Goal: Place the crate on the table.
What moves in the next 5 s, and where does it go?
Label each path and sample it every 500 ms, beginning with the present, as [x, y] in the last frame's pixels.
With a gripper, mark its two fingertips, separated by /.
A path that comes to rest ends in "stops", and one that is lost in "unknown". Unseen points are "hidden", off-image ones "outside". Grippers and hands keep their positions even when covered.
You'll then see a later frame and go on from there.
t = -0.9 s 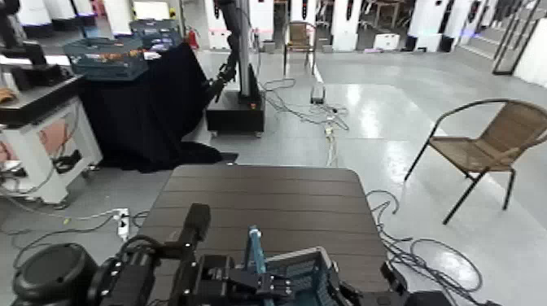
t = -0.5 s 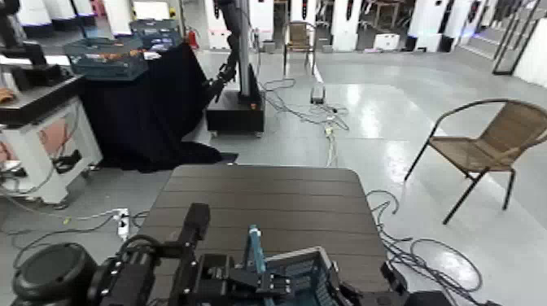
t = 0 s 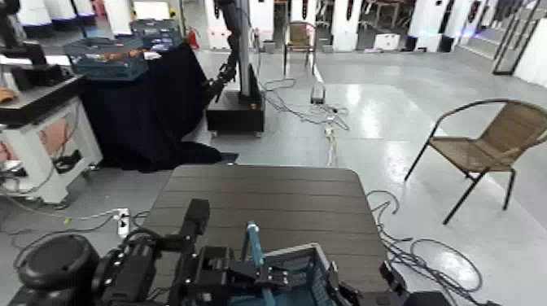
blue plastic crate with handle: [269, 298] [272, 271] [274, 244] [266, 243] [259, 243] [262, 249] [264, 255] stops
robot's left gripper: [287, 283]/[287, 281] [288, 250]/[289, 248] [291, 224]/[291, 223] [283, 214]/[283, 213] [278, 216]/[279, 215] [280, 222]/[281, 221] [279, 225]/[280, 223] [272, 223]/[276, 207] [263, 217]/[268, 198] [242, 199]/[252, 191] [216, 209]/[234, 201]

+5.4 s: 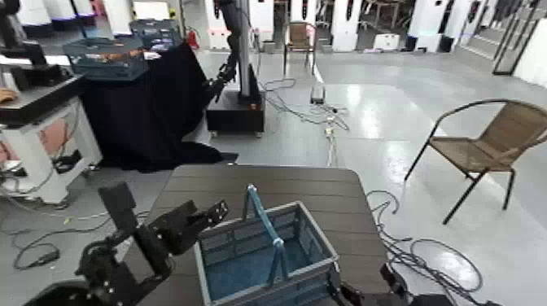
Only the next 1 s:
robot's left gripper: [194, 208]/[223, 206] [158, 231]/[200, 233] [131, 264]/[184, 265]

